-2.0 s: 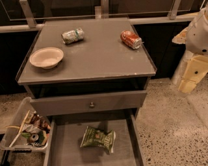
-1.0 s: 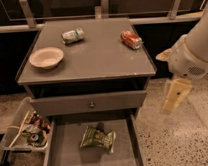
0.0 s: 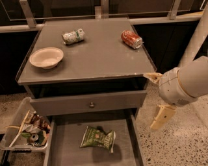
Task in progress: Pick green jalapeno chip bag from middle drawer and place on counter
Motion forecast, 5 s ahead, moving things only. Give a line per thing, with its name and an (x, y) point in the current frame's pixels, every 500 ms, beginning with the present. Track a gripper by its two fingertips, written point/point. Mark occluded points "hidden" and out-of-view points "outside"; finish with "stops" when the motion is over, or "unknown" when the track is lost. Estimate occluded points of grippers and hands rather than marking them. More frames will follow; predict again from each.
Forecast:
robot gripper with yellow fingers: (143, 75)/(152, 129) (142, 77)/(149, 130) (136, 87)/(139, 137) (134, 98)/(131, 144) (135, 106)/(129, 149) (134, 107)/(128, 149) (132, 111)/(126, 151) (129, 116)/(123, 154) (126, 121)/(120, 157) (119, 123)/(113, 157) (112, 124)/(106, 158)

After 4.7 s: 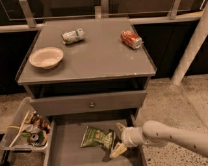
green jalapeno chip bag: (98, 139) (98, 139) (98, 139) (98, 139) (98, 140) (98, 141) (99, 141) (102, 141) (106, 137) (111, 129) (119, 116)
robot gripper with yellow fingers: (116, 123)/(110, 157) (109, 125)/(104, 158) (105, 127)/(100, 157) (102, 131)/(98, 153) (100, 135)/(98, 148) (100, 136)/(99, 147) (101, 136)/(100, 146) (104, 136)/(103, 145) (108, 131)/(107, 141) (113, 122)/(113, 133) (122, 109)/(123, 119)

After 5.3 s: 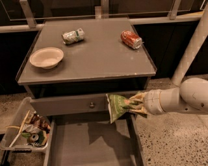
green jalapeno chip bag: (126, 106) (125, 104) (124, 92) (122, 80) (117, 75) (107, 62) (101, 52) (104, 48) (108, 46) (107, 47) (107, 48)
robot gripper with yellow fingers: (129, 99)/(129, 110) (129, 96)/(129, 109) (128, 83)/(128, 97) (126, 70)/(126, 85) (122, 65)/(122, 79) (110, 52)/(111, 65) (105, 43)/(105, 55) (107, 41)/(106, 51) (111, 40)/(109, 49) (111, 41)/(108, 50) (110, 41)/(108, 52)

